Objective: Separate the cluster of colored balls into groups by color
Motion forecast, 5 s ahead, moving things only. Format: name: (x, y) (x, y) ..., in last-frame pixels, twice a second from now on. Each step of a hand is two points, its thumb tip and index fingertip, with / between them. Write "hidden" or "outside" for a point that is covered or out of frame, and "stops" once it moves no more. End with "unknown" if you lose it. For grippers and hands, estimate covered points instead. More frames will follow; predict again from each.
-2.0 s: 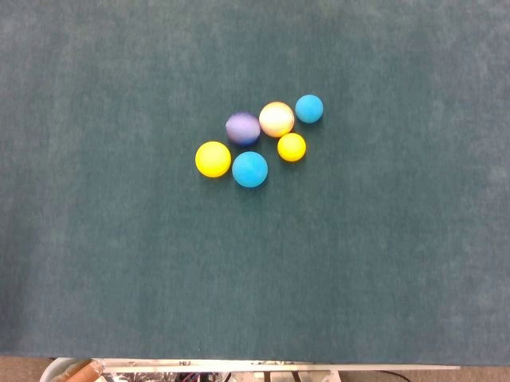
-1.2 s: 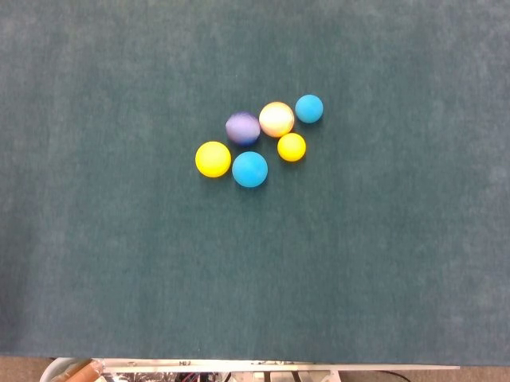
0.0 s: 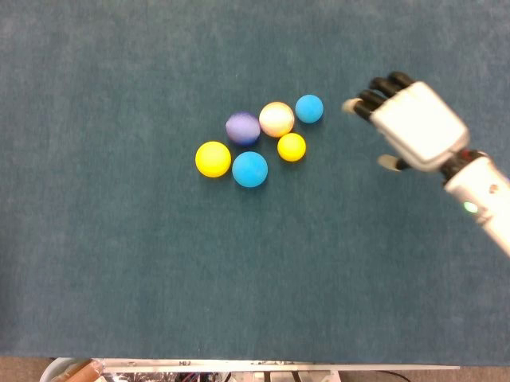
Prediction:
small blue ball: (309, 109) (309, 109) (309, 109) (309, 109) (309, 109) (313, 112) (328, 153) (359, 214) (379, 239) (381, 243) (380, 244)
right robot hand: (381, 160)/(345, 108) (350, 135)/(318, 85) (331, 133)/(301, 84) (323, 135)/(295, 88) (316, 128)/(293, 91) (320, 129)/(299, 94) (339, 167)/(313, 136) (373, 228)/(341, 201) (393, 251)/(360, 228) (393, 252)/(355, 227) (366, 231)/(324, 201)

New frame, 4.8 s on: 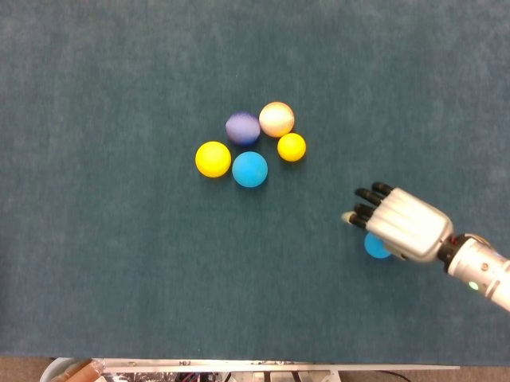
large blue ball: (250, 169) (250, 169) (250, 169) (250, 169) (251, 171) (258, 184) (262, 193) (259, 193) (260, 195) (266, 211) (268, 222)
right robot hand: (386, 247)/(344, 218) (335, 207)/(292, 175) (303, 195)/(261, 159) (277, 185)/(236, 147) (277, 187)/(237, 154) (283, 194)/(249, 166) (285, 200)/(254, 174) (279, 203)/(243, 175) (277, 208)/(239, 180) (286, 214)/(252, 190) (293, 219)/(257, 194)

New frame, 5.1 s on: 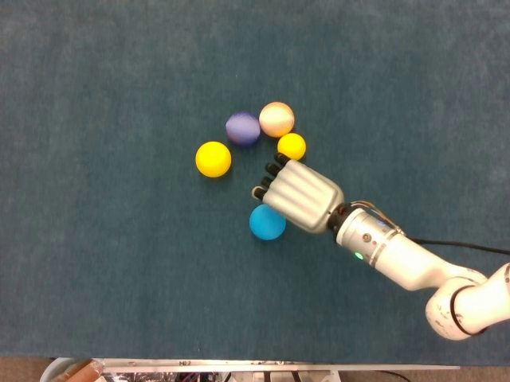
large blue ball: (268, 222) (266, 221) (277, 228) (308, 242) (329, 252) (334, 253) stops
small yellow ball: (292, 147) (292, 147) (292, 147) (292, 147) (292, 147) (292, 147) (292, 147) (292, 147) (292, 147) (272, 166) (251, 184)
right robot hand: (293, 220)/(256, 193) (284, 230)/(243, 205) (291, 239)/(249, 216) (321, 253)/(279, 231) (345, 264)/(301, 239) (344, 238)/(300, 205) (359, 196)/(317, 155) (362, 178)/(321, 133) (349, 176)/(308, 131) (323, 193)/(280, 150) (301, 210)/(255, 167)

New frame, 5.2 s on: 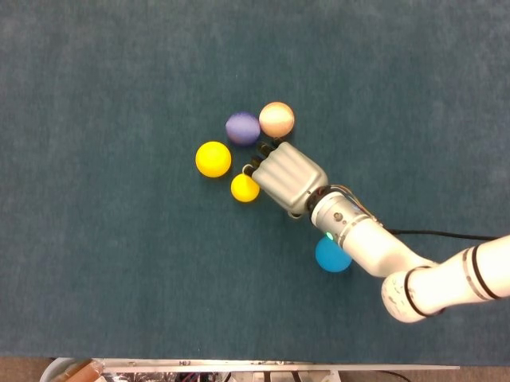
small yellow ball: (245, 188) (239, 187) (226, 192) (203, 200) (195, 201) stops
right robot hand: (293, 214)/(247, 170) (298, 219)/(251, 177) (287, 228)/(240, 187) (265, 240)/(216, 201) (261, 237)/(210, 198) (288, 204)/(240, 159) (359, 166)/(320, 109) (445, 149)/(417, 84) (492, 154)/(471, 87) (506, 155)/(489, 86) (508, 156)/(500, 84)
left robot hand: outside outside outside outside outside outside outside (76, 208)/(92, 160) (151, 196)/(173, 148) (190, 191)/(213, 146) (204, 189)/(225, 146)

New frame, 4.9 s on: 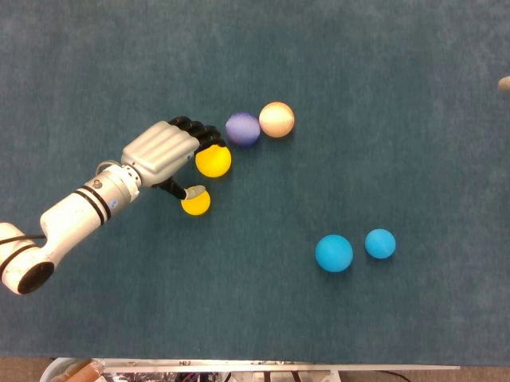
small yellow ball: (195, 201) (195, 201) (195, 201) (195, 206) (195, 214) (196, 218) (196, 217) (196, 217) (195, 218) (187, 219) (177, 215)
large yellow ball: (213, 159) (213, 159) (213, 164) (209, 176) (204, 182) (198, 185) (198, 185) (199, 185) (196, 184) (178, 179) (153, 171)
right robot hand: (508, 156)/(500, 84) (508, 156)/(503, 84) outside outside outside outside (508, 162)/(506, 92) outside outside outside (508, 164)/(504, 94)
left robot hand: (203, 189)/(225, 146) (206, 191)/(226, 149) (209, 194)/(228, 153) (204, 203)/(223, 163) (193, 207)/(213, 167) (182, 207)/(202, 166) (196, 234)/(224, 197) (209, 236)/(238, 203) (190, 237)/(220, 206) (166, 233)/(193, 200) (141, 223)/(165, 190)

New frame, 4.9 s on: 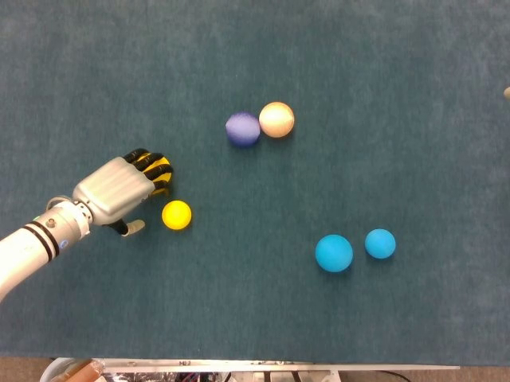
pale orange ball: (277, 119) (277, 119) (277, 119) (277, 119) (277, 119) (277, 119) (277, 119) (277, 119) (277, 119) (278, 119) (321, 102)
right robot hand: (508, 164)/(505, 94) (508, 164)/(499, 95) (492, 165)/(472, 98) (406, 147)/(373, 89) (348, 142)/(311, 91) (319, 140)/(280, 91) (298, 140)/(260, 91) (293, 141)/(256, 93) (291, 139)/(260, 94) (292, 138)/(262, 94) (338, 121)/(308, 74)
left robot hand: (143, 224)/(167, 191) (133, 220)/(158, 187) (110, 206)/(133, 169) (52, 197)/(67, 152) (21, 211)/(34, 163) (6, 223)/(16, 175) (0, 235)/(10, 186) (3, 250)/(15, 203) (5, 255)/(18, 208) (4, 257)/(18, 210) (9, 256)/(23, 210)

